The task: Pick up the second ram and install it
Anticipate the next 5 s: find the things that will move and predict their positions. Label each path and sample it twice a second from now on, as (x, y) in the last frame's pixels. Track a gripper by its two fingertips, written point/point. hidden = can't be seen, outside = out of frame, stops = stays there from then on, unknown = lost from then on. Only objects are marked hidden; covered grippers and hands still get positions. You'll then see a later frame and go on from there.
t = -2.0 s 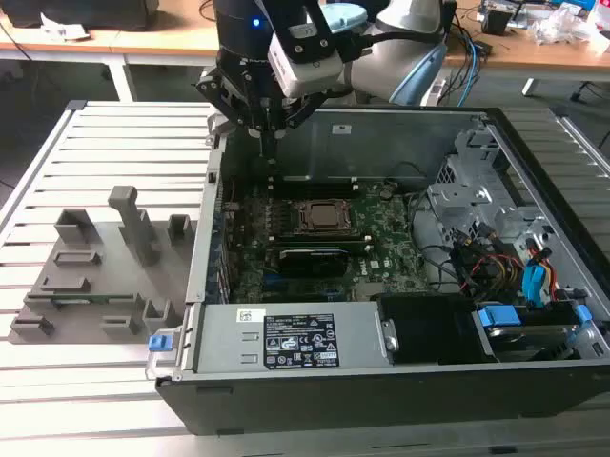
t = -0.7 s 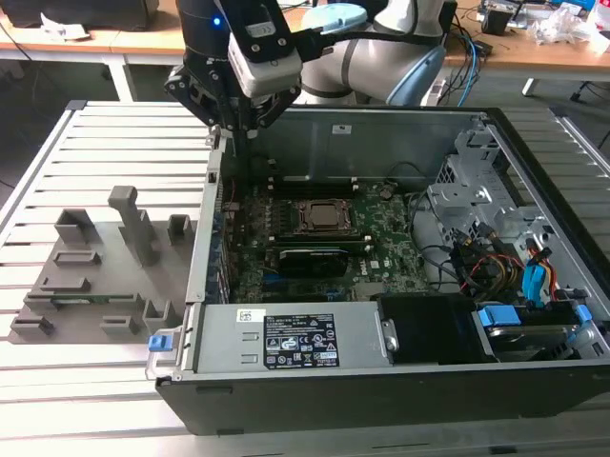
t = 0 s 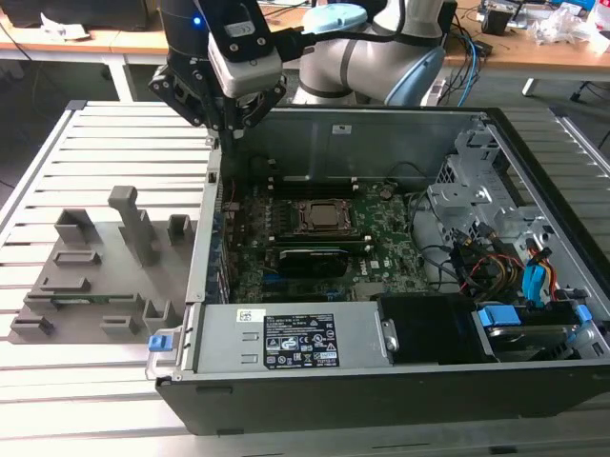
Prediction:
black robot gripper: (224, 156)/(232, 156) (212, 156)/(219, 156) (200, 156)/(208, 156) (191, 156)/(199, 156) (183, 156)/(191, 156) (175, 156)/(183, 156) (172, 157)/(179, 156) (166, 157)/(173, 156) (157, 157)/(165, 156) (151, 157)/(158, 156) (144, 157)/(152, 156)

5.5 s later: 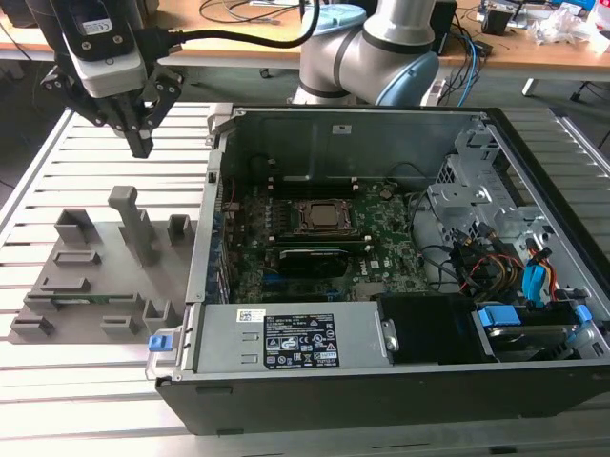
black robot gripper: (137, 157)/(145, 156) (130, 157)/(138, 156) (123, 157)/(131, 156) (116, 157)/(124, 156) (108, 157)/(115, 156) (96, 157)/(104, 157) (87, 158)/(94, 158) (78, 160)/(85, 160) (66, 167)/(74, 167) (55, 172)/(63, 172) (51, 175)/(58, 175)

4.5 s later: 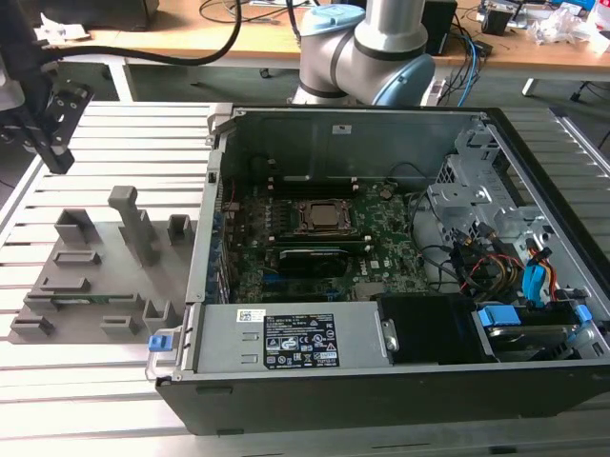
black robot gripper: (55, 172)/(63, 172) (51, 175)/(58, 175) (47, 181)/(54, 181) (42, 189)/(50, 189) stops

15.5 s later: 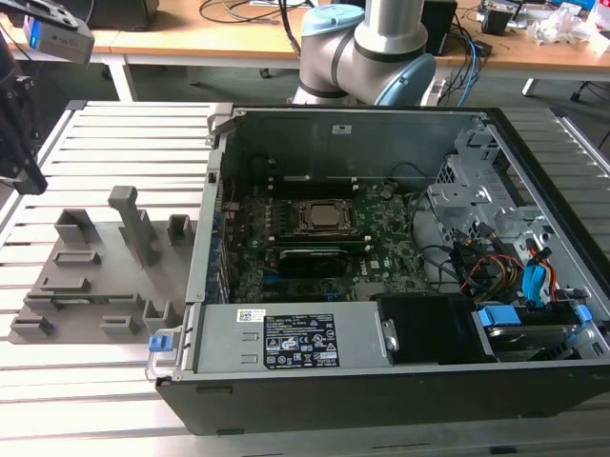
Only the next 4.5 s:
black robot gripper: (32, 193)/(38, 187) (31, 194)/(38, 187) (31, 195)/(39, 186) (30, 197)/(40, 185) (29, 201)/(42, 184) (31, 204)/(44, 187) (32, 206)/(45, 190) (34, 209)/(47, 192) (35, 212)/(49, 196) (37, 214)/(50, 197)

